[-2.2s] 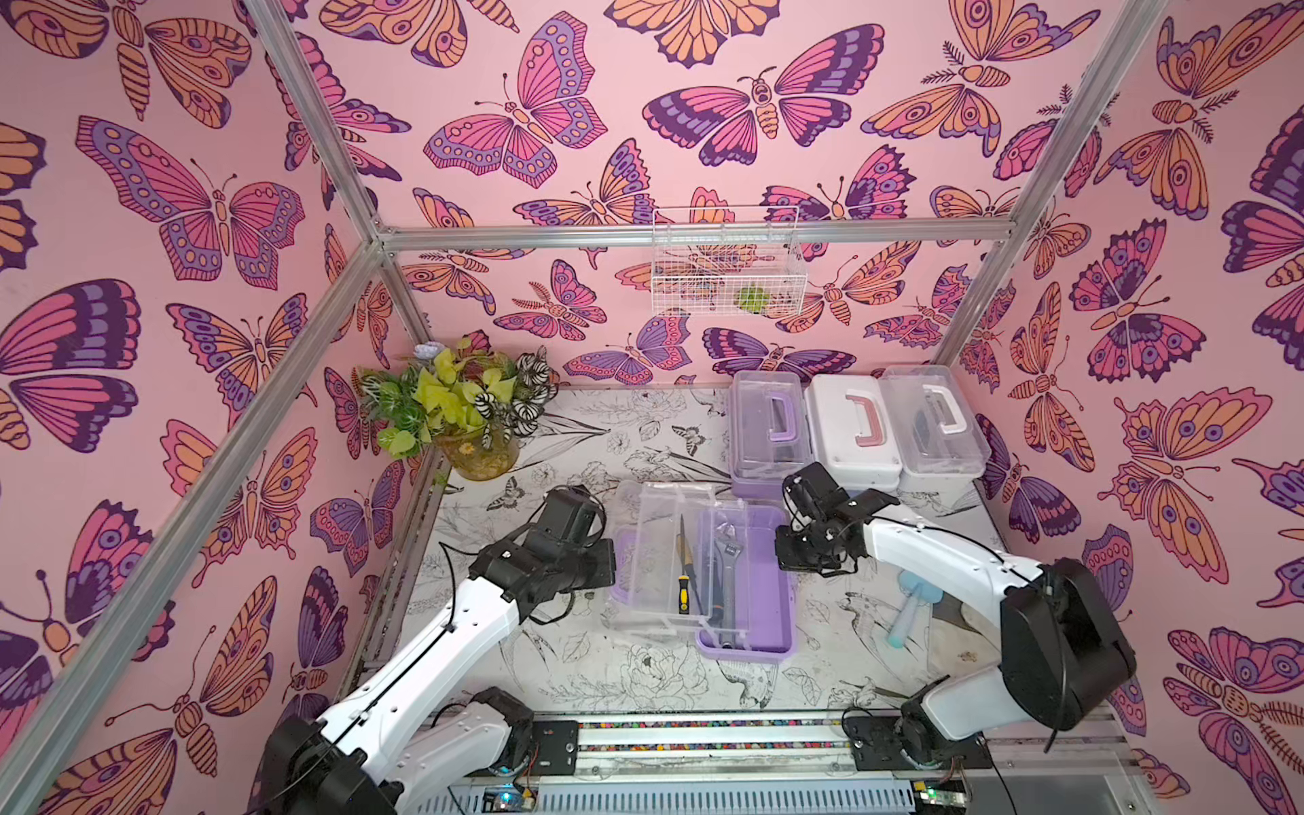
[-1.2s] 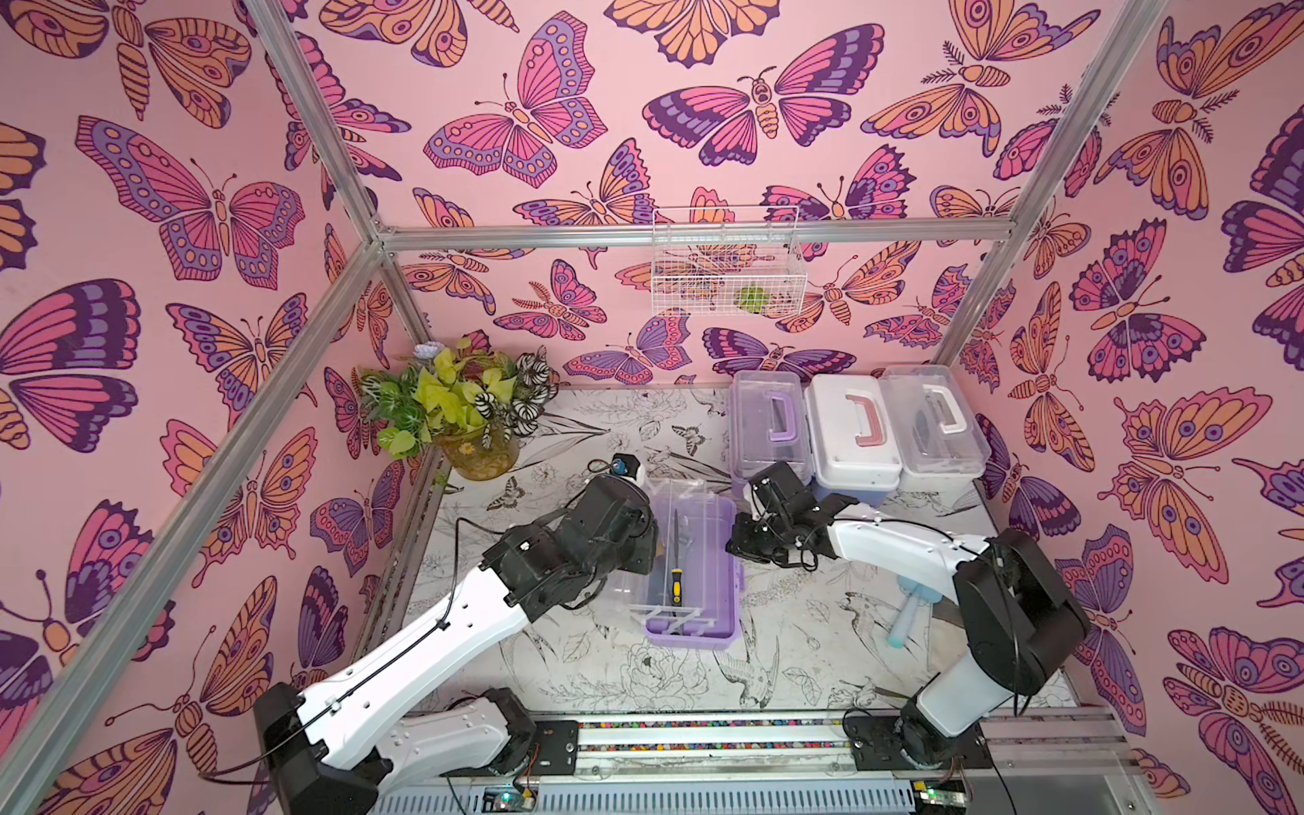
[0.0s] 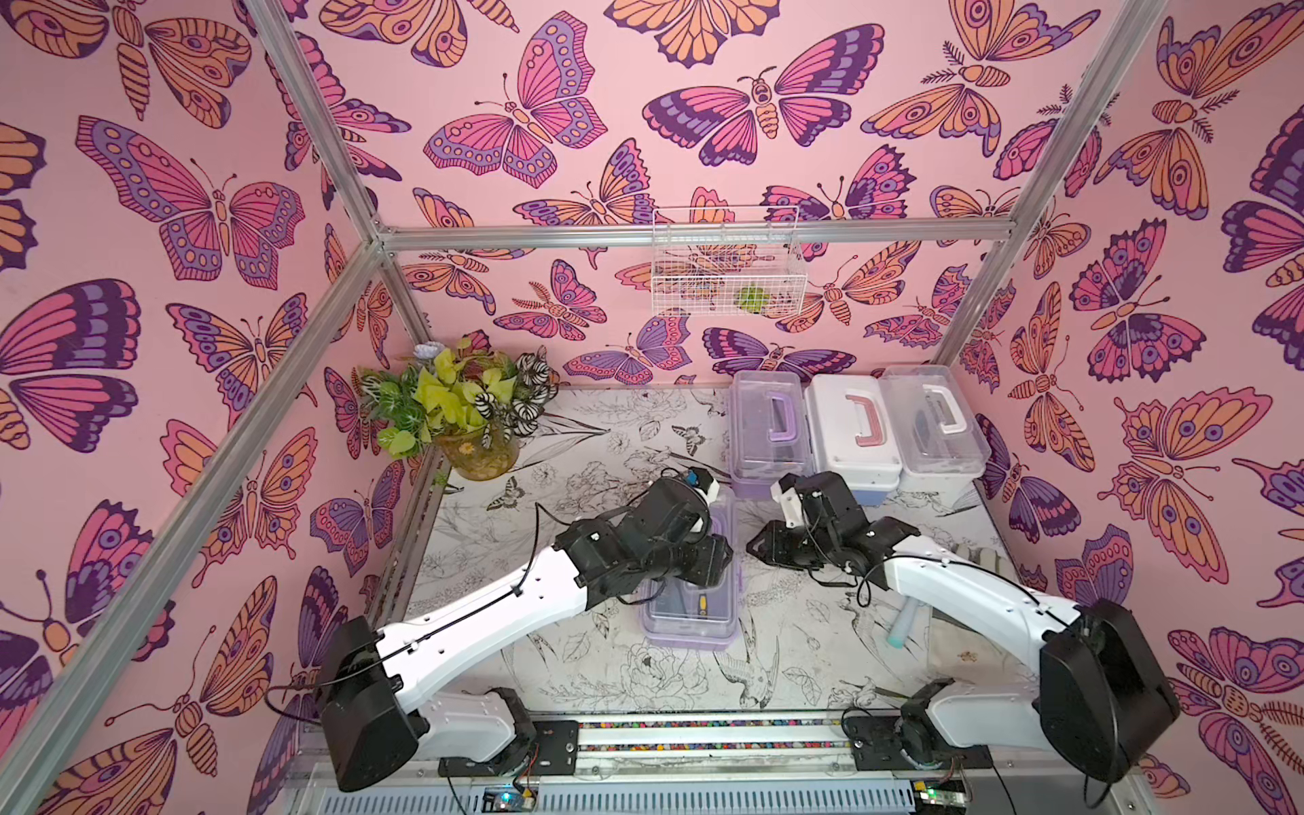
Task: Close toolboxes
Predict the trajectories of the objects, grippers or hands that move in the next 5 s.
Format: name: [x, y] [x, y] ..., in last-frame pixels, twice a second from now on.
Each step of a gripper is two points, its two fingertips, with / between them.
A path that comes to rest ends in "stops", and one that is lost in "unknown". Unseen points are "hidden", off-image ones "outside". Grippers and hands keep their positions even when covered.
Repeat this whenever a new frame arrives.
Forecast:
purple toolbox with clear lid: [691, 568] [691, 568] [691, 568] [686, 567] [676, 562] [668, 556] [666, 556] [666, 556] [669, 557] stops
robot's left gripper: [703, 546]/[732, 555] [646, 541]/[699, 555] [652, 548]/[704, 562] [652, 541]/[696, 544] [633, 535]/[669, 532] [631, 534]/[666, 529] [631, 533]/[666, 529] [631, 534]/[666, 529] [632, 534]/[669, 530] [642, 534]/[684, 534] [641, 536]/[687, 536]
robot's right gripper: [747, 548]/[758, 550] [757, 550]/[773, 553] [761, 566]/[780, 570] [757, 569]/[775, 573] [743, 571]/[754, 575] [728, 573]/[736, 576] [721, 571]/[723, 571] [736, 565]/[741, 567] [729, 553]/[735, 555] [720, 552]/[726, 554] [747, 560]/[761, 562]

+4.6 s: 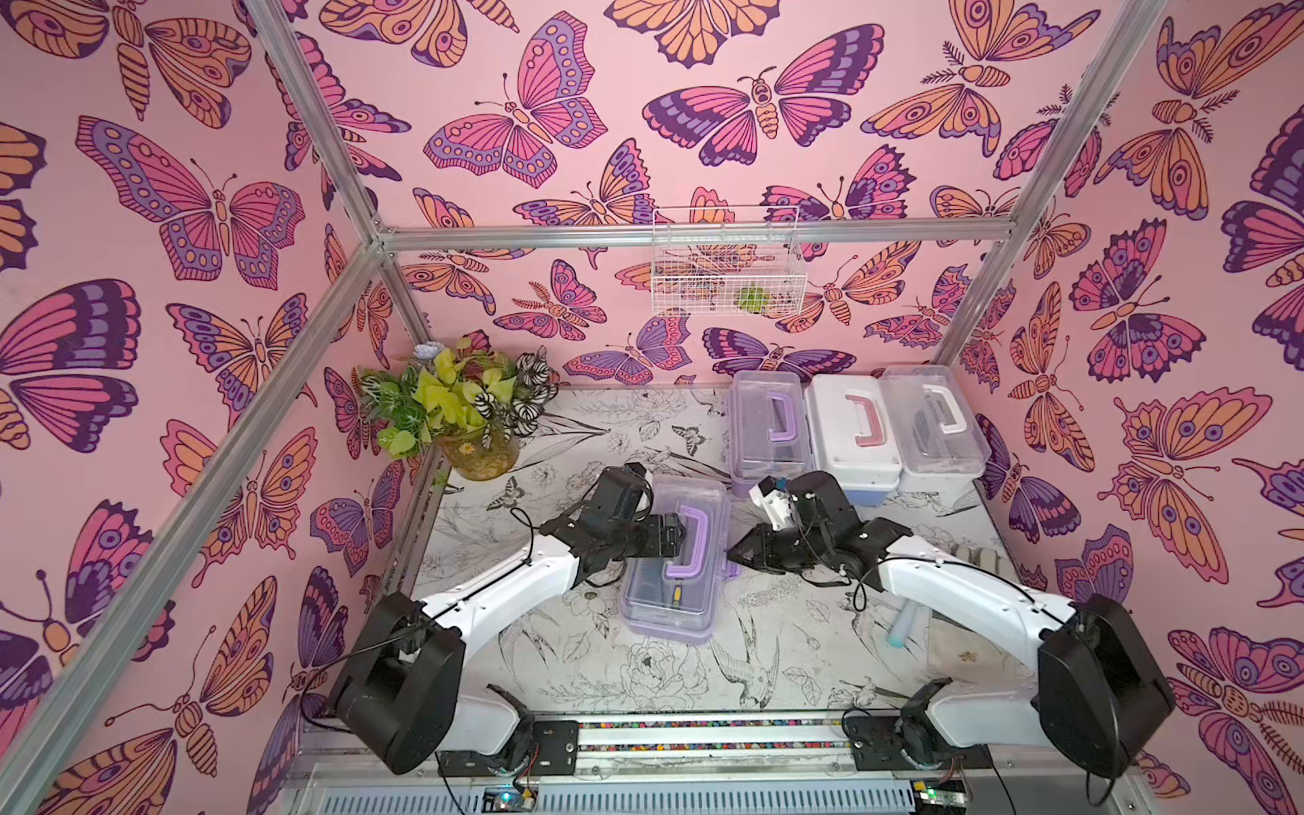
robot's right gripper: [728, 555]/[734, 556] [746, 564]/[760, 566] [731, 567]/[744, 569] [740, 566]/[747, 567] [741, 557]/[754, 558] [732, 572]/[744, 573] [740, 572]/[745, 572] [735, 564]/[743, 564] [733, 568]/[744, 570] stops

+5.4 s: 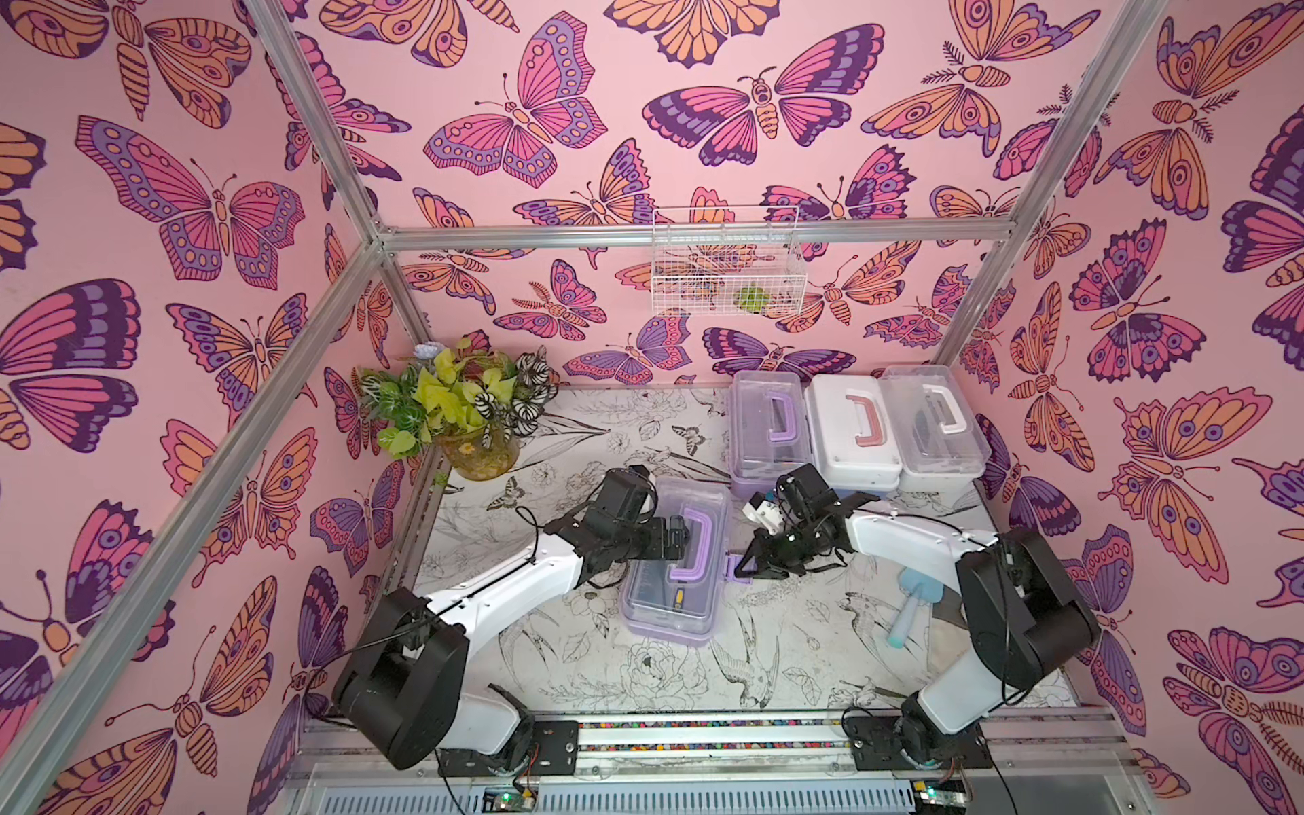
robot's right gripper: [736, 574]/[739, 575] [737, 576]/[741, 577] [732, 582]/[735, 584] [730, 584]/[732, 586] [736, 581]/[738, 583] [737, 578]/[740, 580] [735, 574]/[737, 577] [733, 568]/[735, 571] [733, 567]/[734, 571] [733, 564]/[737, 574] [735, 547]/[741, 558]

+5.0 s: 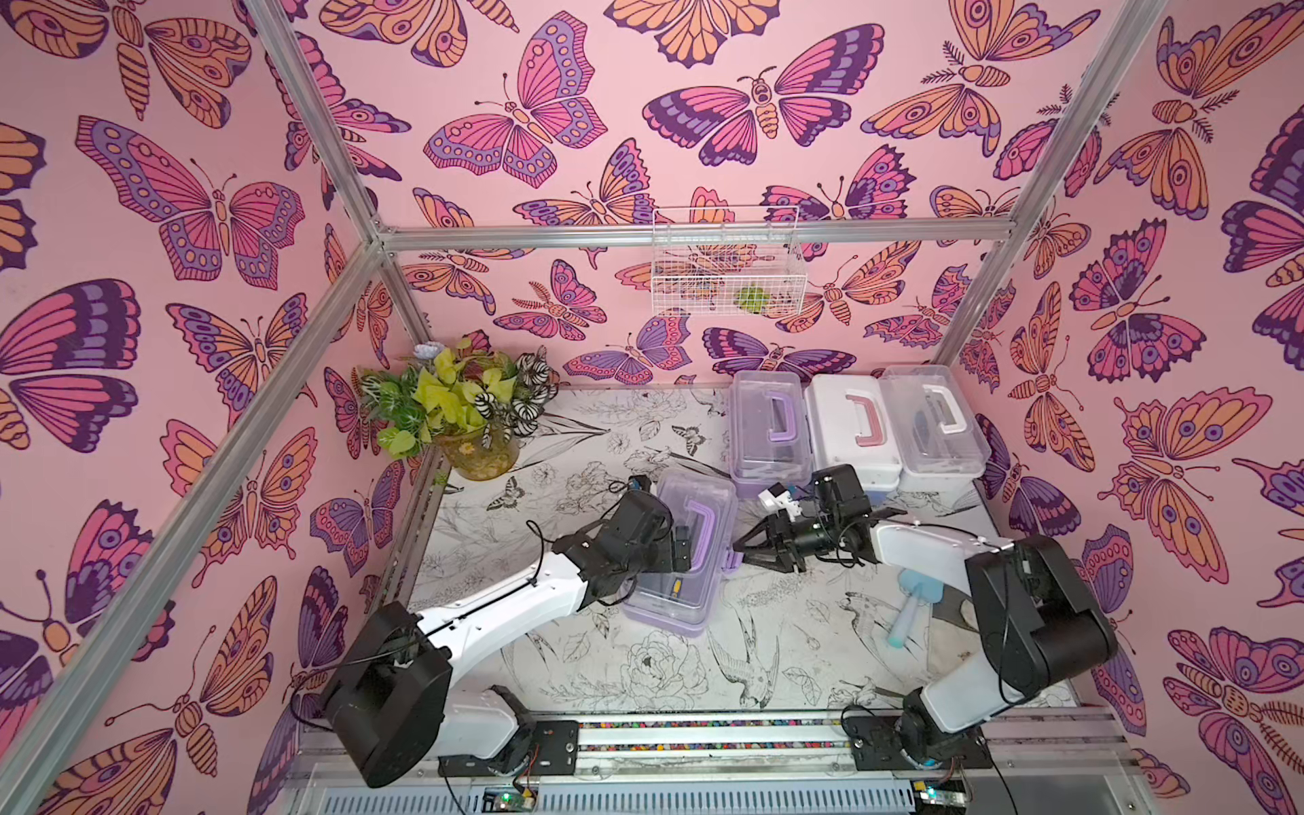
purple toolbox with clear lid: [681, 554] [681, 554] [681, 554] [681, 554] [681, 554] [678, 554] [669, 546] [657, 541] [651, 533] [664, 513] [685, 463]
robot's left gripper: [639, 544]/[690, 544] [639, 544]/[690, 544] [639, 544]/[690, 545] [639, 544]/[690, 545] [639, 545]/[689, 545] [640, 545]/[689, 545] [631, 542]/[679, 539] [620, 542]/[667, 536] [612, 539]/[658, 530] [627, 512]/[666, 507] [652, 457]/[687, 449]
robot's right gripper: [735, 547]/[741, 558] [736, 552]/[744, 559] [731, 553]/[737, 557] [727, 553]/[733, 556] [723, 559]/[729, 562] [722, 561]/[728, 564] [712, 552]/[716, 556] [699, 540]/[703, 544] [688, 528]/[692, 532] [720, 513]/[730, 517] [787, 532]/[799, 536]

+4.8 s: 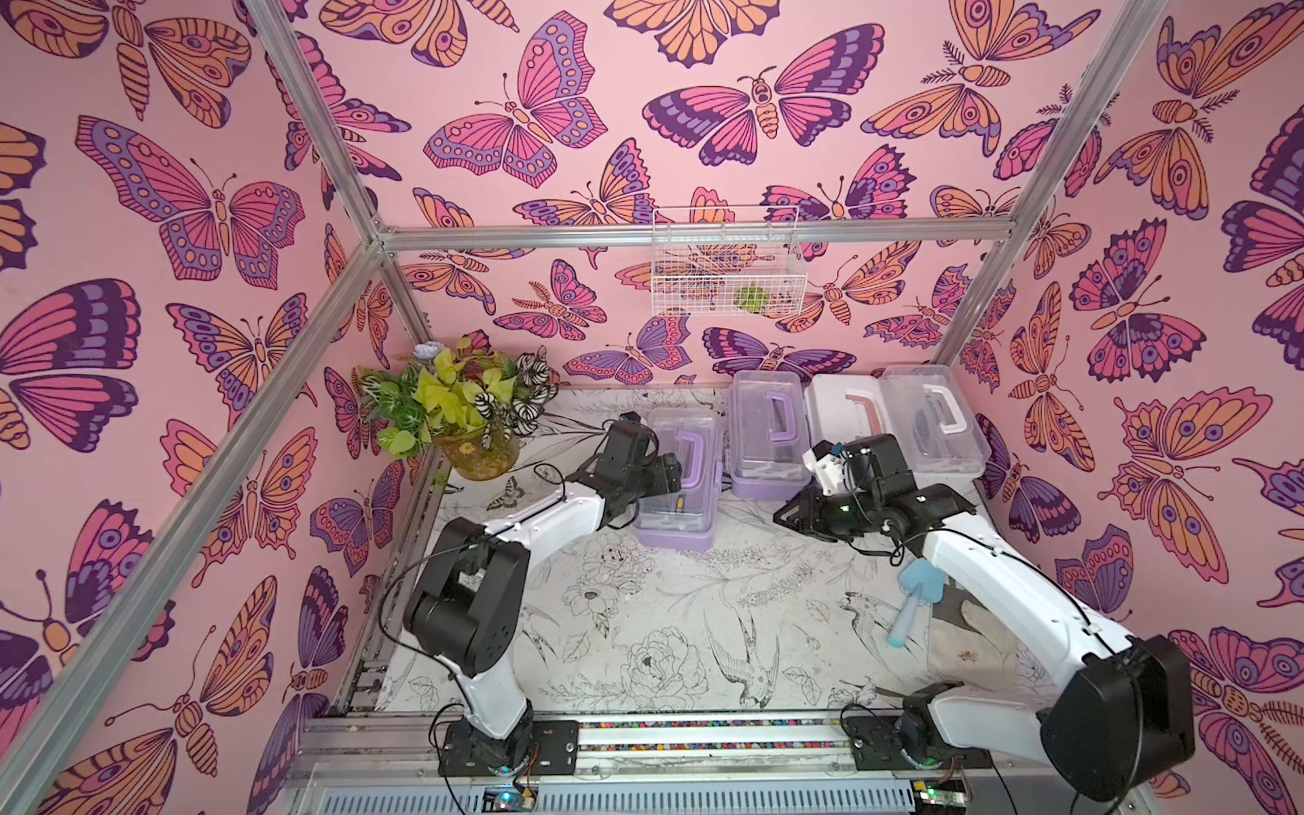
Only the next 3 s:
purple toolbox with clear lid: [681, 479] [691, 438] stops
robot's left gripper: [644, 476]/[681, 470] [659, 436]/[693, 427] [651, 438]/[696, 432] [515, 483]/[571, 482] [500, 509]/[550, 503] [505, 500]/[555, 497] [506, 498]/[556, 495]
robot's right gripper: [773, 518]/[785, 521] [795, 536]/[807, 540] [810, 527]/[846, 536] [849, 527]/[901, 532] [850, 496]/[901, 501] stops

